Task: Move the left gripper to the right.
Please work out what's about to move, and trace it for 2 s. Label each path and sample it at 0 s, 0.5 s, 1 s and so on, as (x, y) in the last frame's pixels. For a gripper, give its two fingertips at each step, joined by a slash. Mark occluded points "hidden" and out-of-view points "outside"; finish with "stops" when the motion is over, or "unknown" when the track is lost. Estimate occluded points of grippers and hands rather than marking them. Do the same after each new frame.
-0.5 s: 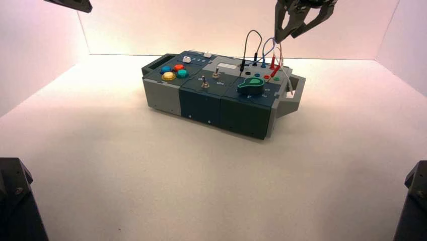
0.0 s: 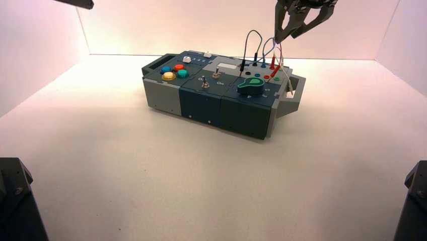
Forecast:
left gripper: (91, 9)/(93, 6) (111, 7)/(113, 4) (145, 17)/(148, 13) (173, 32)/(176, 29) (191, 44)/(195, 41)

